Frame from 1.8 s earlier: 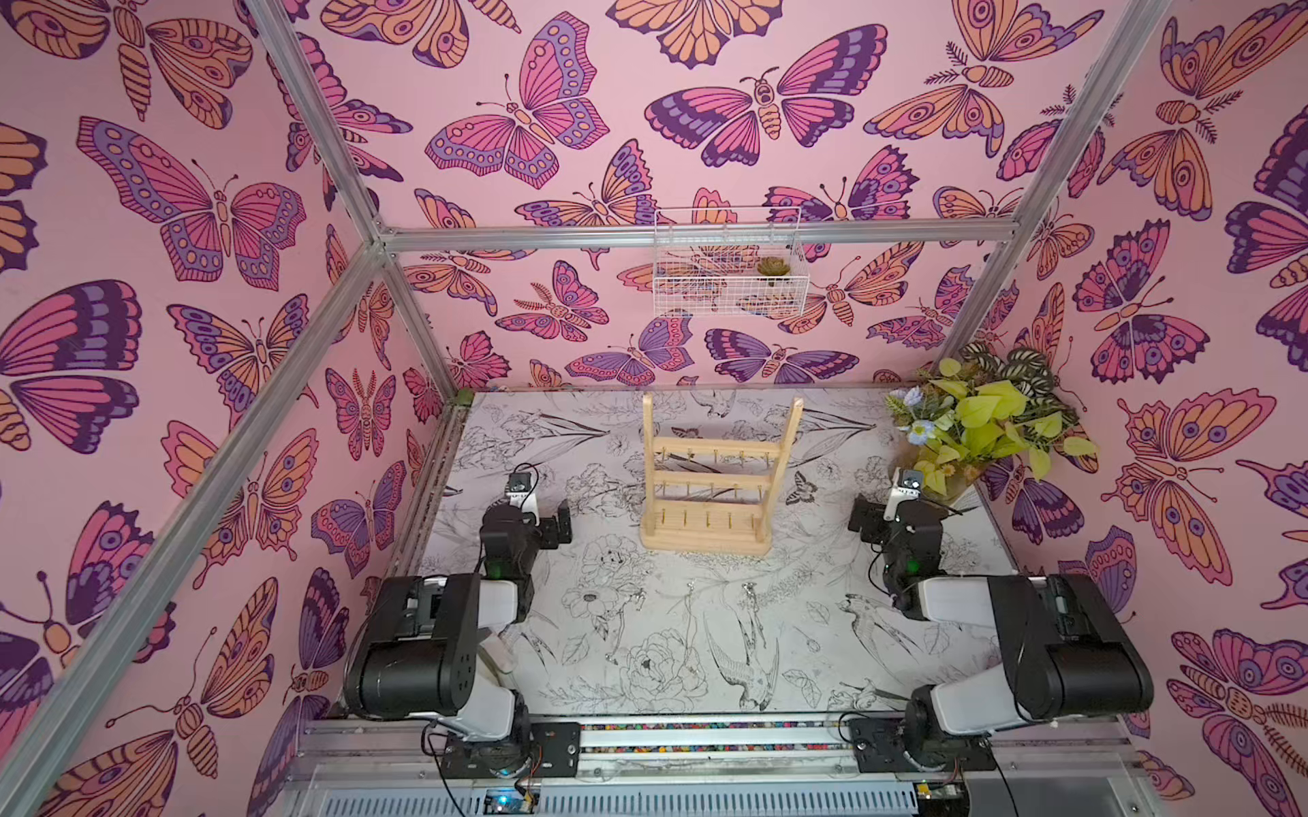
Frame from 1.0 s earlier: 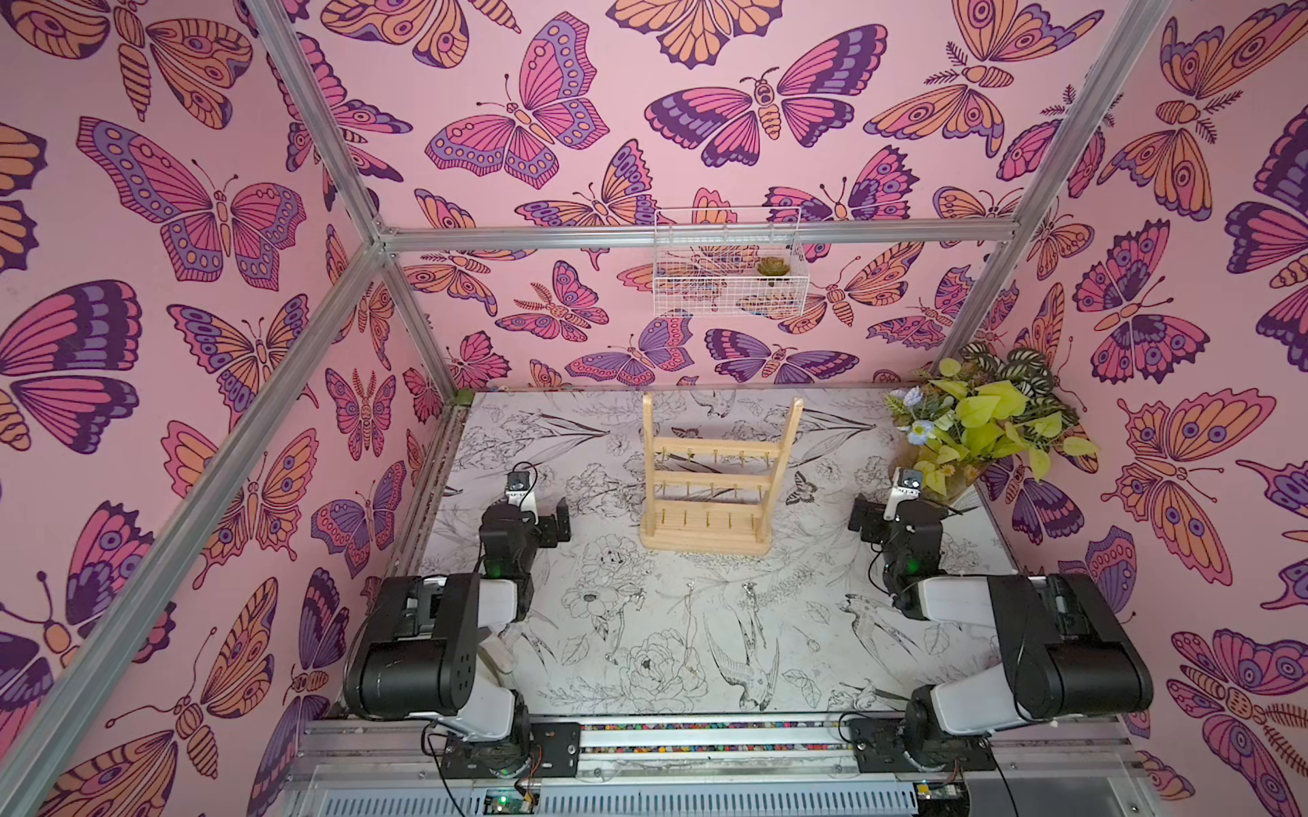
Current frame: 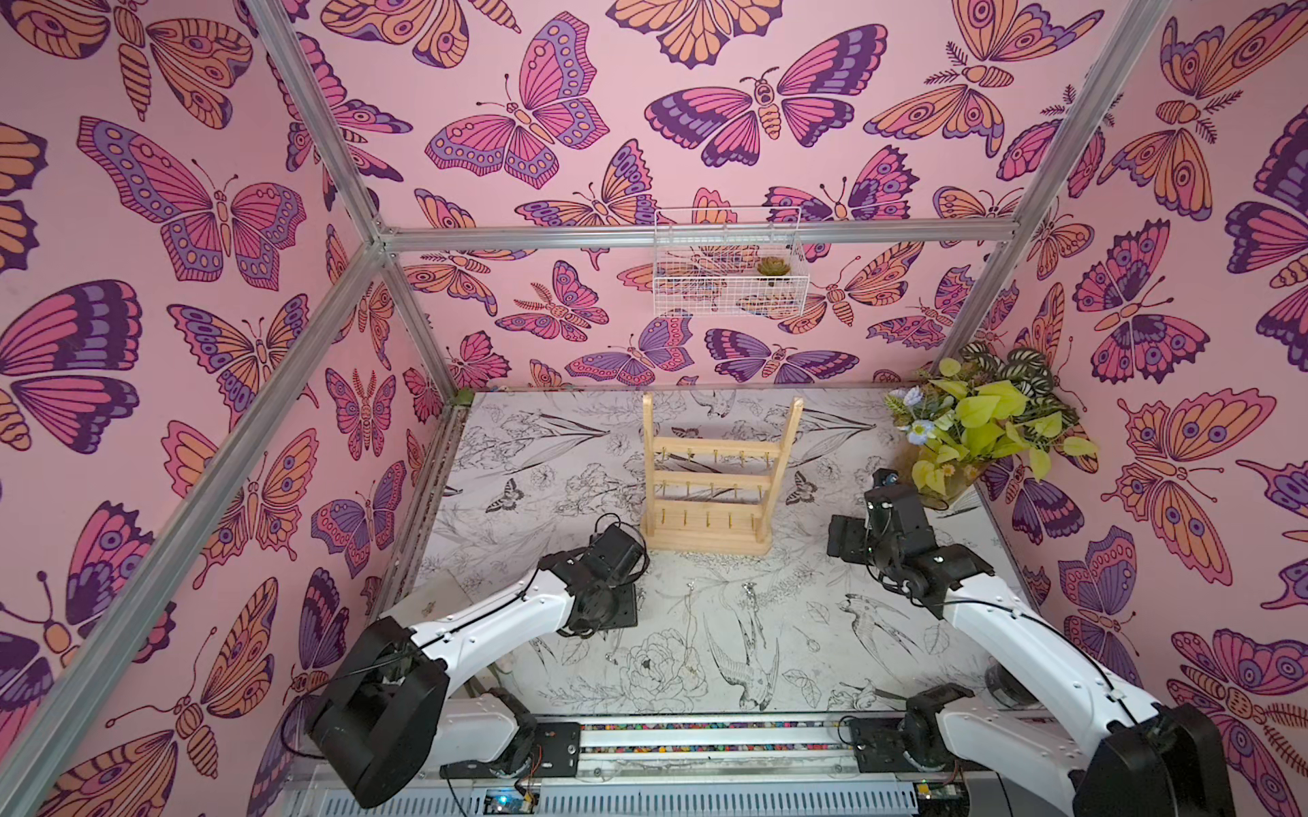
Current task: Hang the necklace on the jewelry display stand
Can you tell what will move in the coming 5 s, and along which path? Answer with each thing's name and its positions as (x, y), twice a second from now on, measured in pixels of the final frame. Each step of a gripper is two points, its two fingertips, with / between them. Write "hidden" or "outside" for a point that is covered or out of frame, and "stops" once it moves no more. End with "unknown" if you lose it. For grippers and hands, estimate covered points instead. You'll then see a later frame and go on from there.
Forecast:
robot's left gripper: (598, 616)/(629, 612) (612, 621)/(629, 621) (617, 624)/(624, 623) (620, 634)/(627, 634) (622, 638)/(622, 638) (613, 653)/(613, 653) (614, 643)/(614, 643) (620, 621)/(620, 621) (627, 600)/(627, 600) (602, 641)/(621, 640) (608, 649)/(622, 650)
robot's right gripper: (835, 528)/(884, 536) (833, 533)/(882, 541) (835, 526)/(885, 535) (836, 523)/(886, 532) (839, 519)/(889, 528) (827, 530)/(877, 535) (806, 542)/(853, 540) (759, 575)/(792, 559) (684, 624)/(703, 582) (683, 600)/(704, 560) (684, 599)/(706, 561)

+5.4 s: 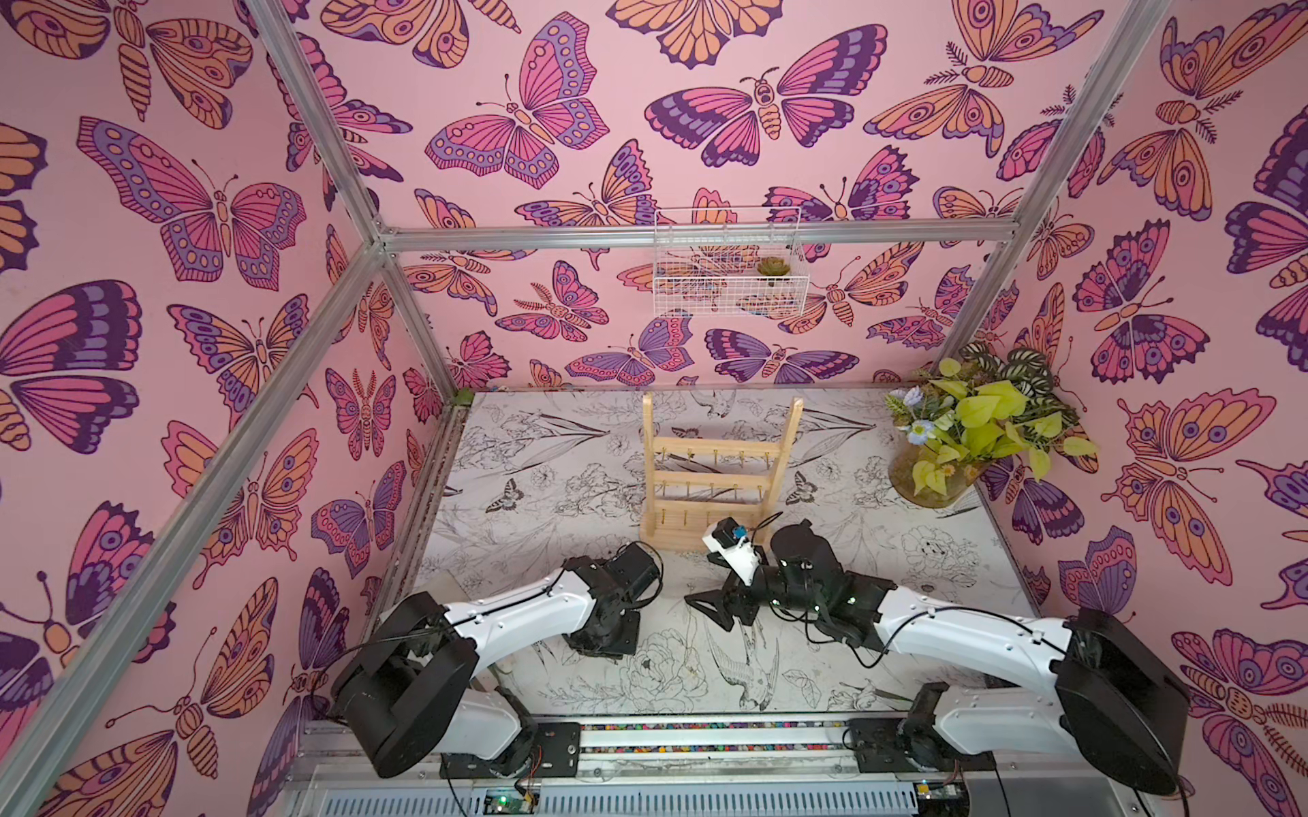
robot's left gripper: (609, 649)/(616, 650) (610, 646)/(618, 647) (613, 645)/(613, 645) (618, 646)/(618, 646) (621, 636)/(621, 636) (628, 612)/(628, 612) (634, 590)/(634, 590) (634, 585)/(634, 585) (639, 574)/(639, 574) stops
robot's right gripper: (686, 597)/(707, 559) (686, 596)/(707, 559) (688, 596)/(710, 559) (687, 594)/(709, 557) (687, 595)/(709, 559) (679, 605)/(699, 569) (658, 616)/(674, 576) (643, 620)/(655, 576) (631, 605)/(638, 577) (630, 597)/(632, 587) (631, 594)/(631, 594)

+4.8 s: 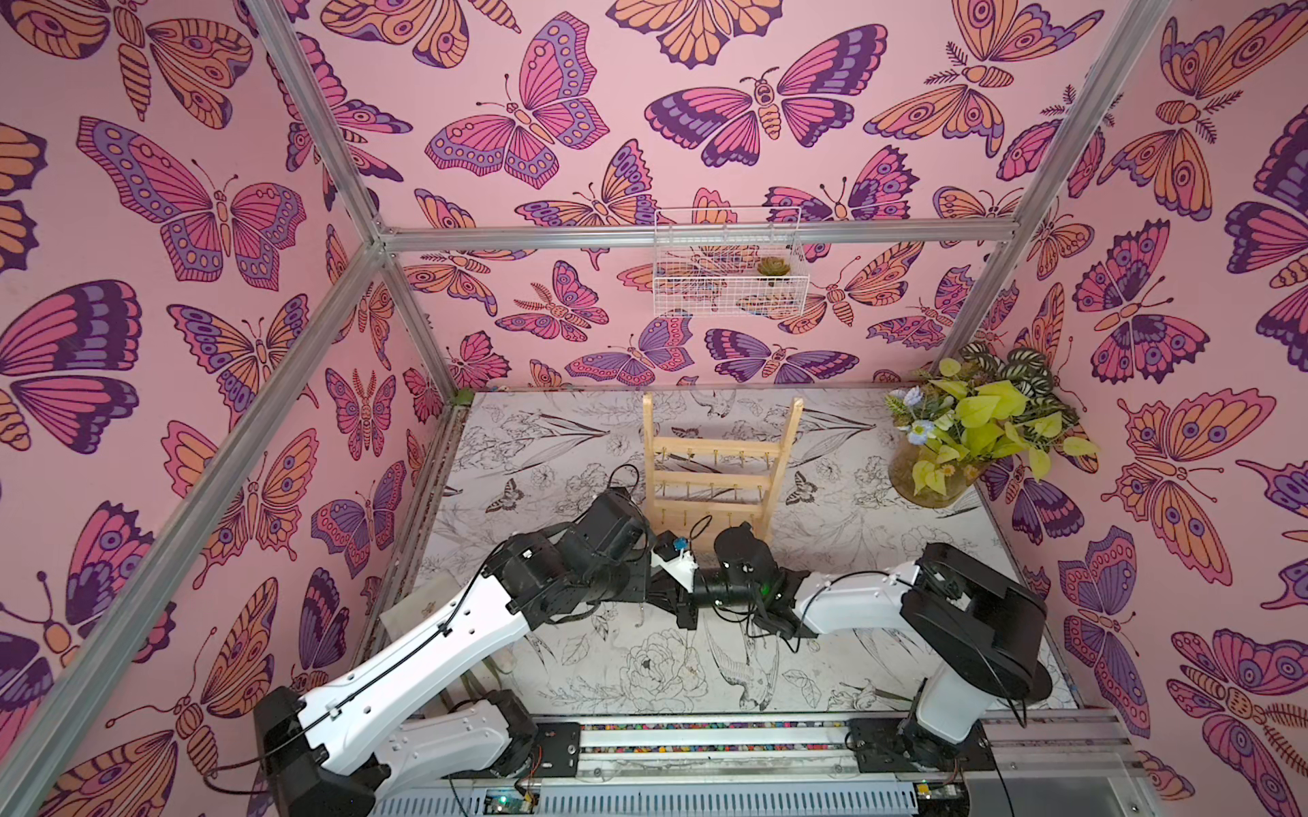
thin chain necklace: (644, 617) (644, 609) (652, 583) (667, 555) (670, 551) (670, 548) (669, 546) stops
robot's left gripper: (638, 573)/(638, 573) (621, 566)/(645, 566) (599, 551)/(624, 549) (647, 554)/(668, 556) (654, 544)/(674, 548) (657, 542)/(673, 546) stops
robot's right gripper: (631, 594)/(631, 592) (628, 589)/(628, 589) (644, 550)/(644, 549) (663, 510)/(664, 510) (665, 510)/(666, 509) (665, 504)/(665, 504) (662, 501)/(663, 501) (658, 501)/(658, 501) stops

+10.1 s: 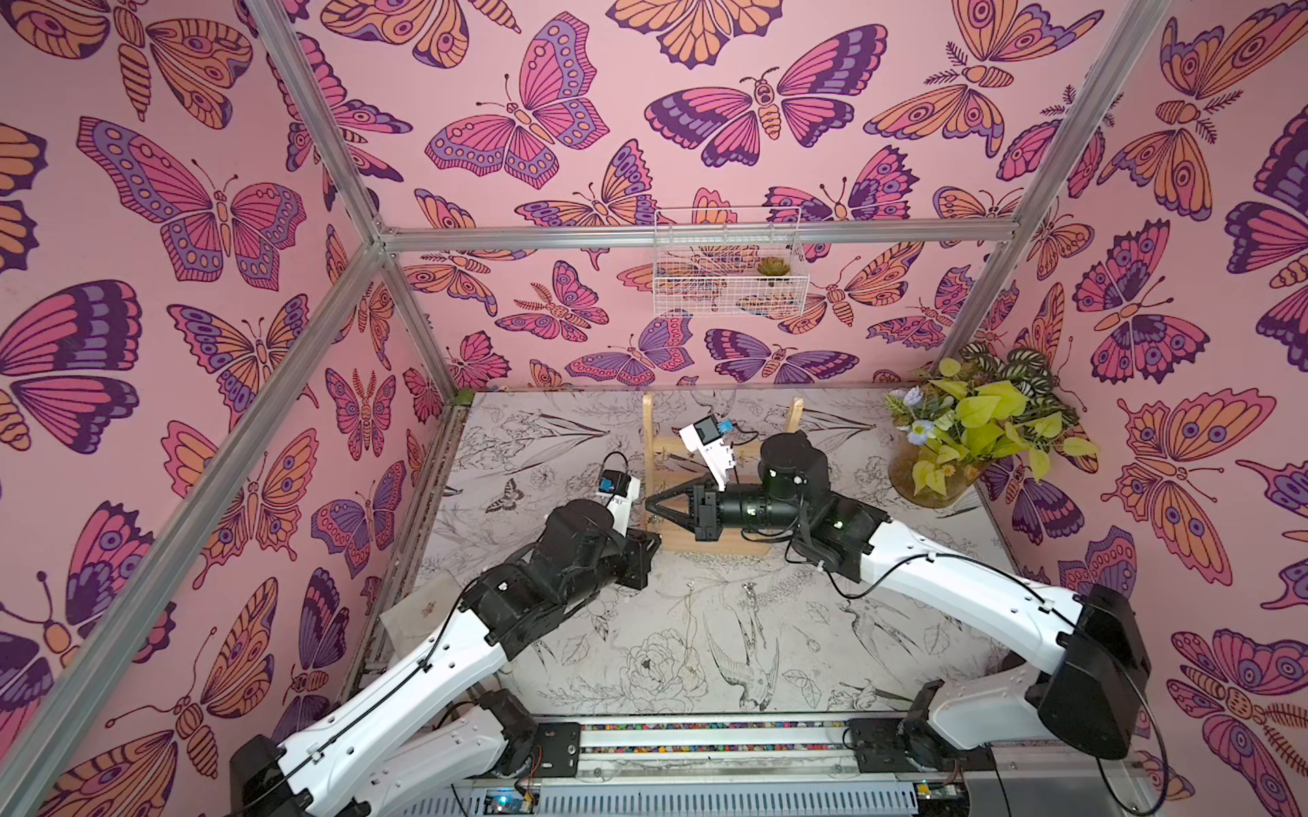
robot's left gripper: (652, 536)/(660, 538) (653, 531)/(663, 533) (651, 532)/(661, 534) (652, 528)/(653, 528) (641, 517)/(641, 517) (648, 496)/(648, 496) (663, 501)/(663, 501) (648, 503)/(648, 503) (649, 515)/(649, 515) stops
robot's right gripper: (646, 502)/(646, 502) (642, 504)/(642, 504) (641, 503)/(641, 503) (641, 504)/(641, 504) (655, 511)/(656, 511) (670, 509)/(671, 508) (676, 506)/(680, 502) (680, 507)/(686, 503) (654, 541)/(663, 530) (650, 529)/(656, 523) (655, 518)/(657, 516)

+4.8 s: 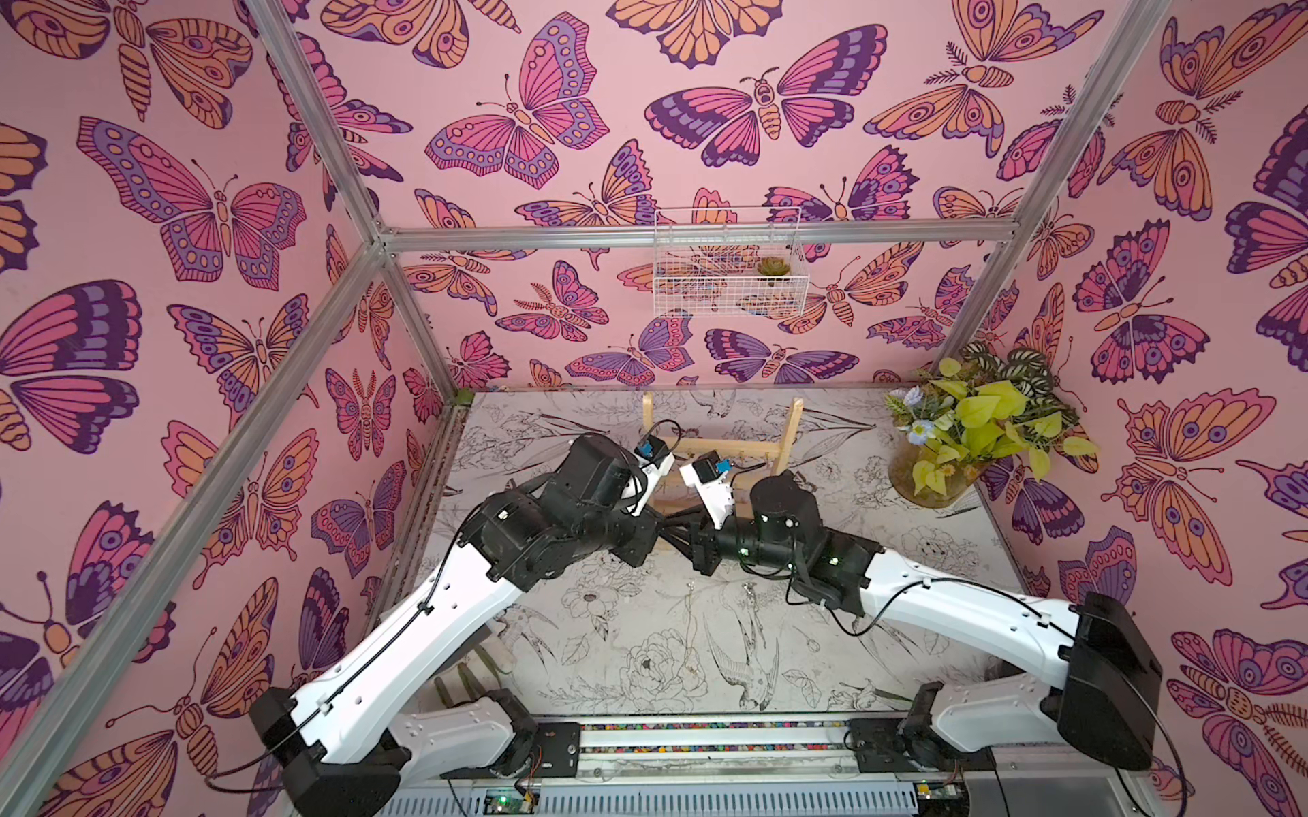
thin chain necklace: (662, 547) (667, 538) (671, 532) (672, 526) (672, 509) (669, 487) (668, 466) stops
robot's left gripper: (656, 521)/(656, 521) (658, 518)/(658, 518) (659, 519)/(659, 519) (654, 500)/(654, 500) (656, 487)/(656, 487) (652, 459)/(652, 459) (645, 434)/(645, 434) stops
robot's right gripper: (653, 525)/(657, 521) (664, 503)/(666, 502) (676, 493)/(677, 493) (677, 496)/(678, 496) (681, 477)/(682, 476) (665, 442)/(667, 440) (673, 418)/(675, 417) (669, 413)/(673, 411) (662, 434)/(673, 425) (656, 444)/(665, 435) (659, 457)/(667, 447)

